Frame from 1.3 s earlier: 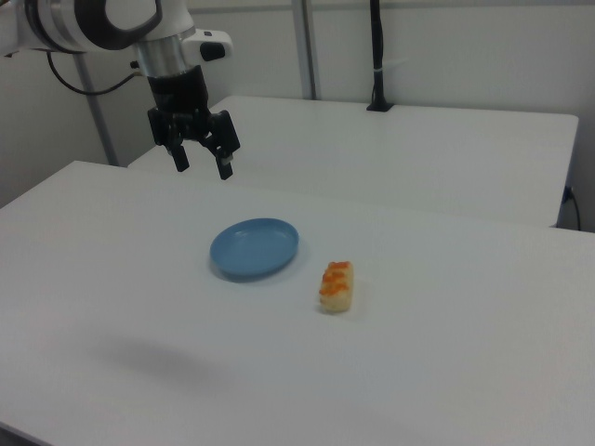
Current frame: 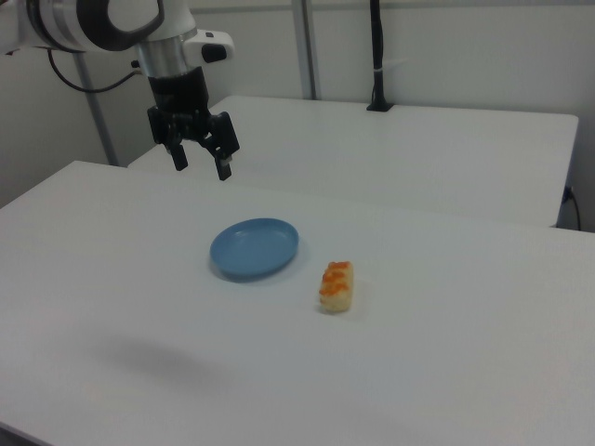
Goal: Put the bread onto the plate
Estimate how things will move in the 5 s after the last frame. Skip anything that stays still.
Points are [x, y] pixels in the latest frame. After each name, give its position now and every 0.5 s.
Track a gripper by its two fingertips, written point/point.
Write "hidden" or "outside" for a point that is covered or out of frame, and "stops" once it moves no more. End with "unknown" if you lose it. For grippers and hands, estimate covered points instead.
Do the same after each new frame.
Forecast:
toasted bread roll: [337, 286] [337, 286] [337, 286] [337, 286] [337, 286] [323, 278] [304, 266] [285, 254] [266, 250] [249, 247] [249, 246]
blue plate: [254, 247] [254, 247] [254, 247] [254, 247] [254, 247] [254, 247] [254, 247] [254, 247] [248, 240] [244, 234] [244, 236]
gripper: [226, 177]/[187, 169] [236, 175]/[199, 165] [236, 176]/[200, 165] [289, 216]/[253, 211] [341, 264]/[304, 260] [348, 286]/[312, 281] [347, 280]/[332, 279] [293, 252]/[288, 251] [263, 250]/[260, 249] [252, 248]/[247, 244] [254, 247]/[240, 232]

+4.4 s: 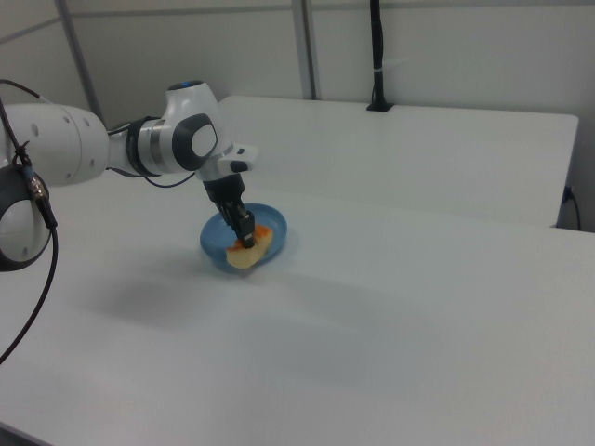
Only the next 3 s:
gripper: [251, 247]/[248, 245] [254, 247]/[241, 233] [255, 242]/[241, 226] [251, 214]/[238, 197] [241, 186]/[218, 172] [238, 163]/[204, 153] [239, 177]/[200, 170]

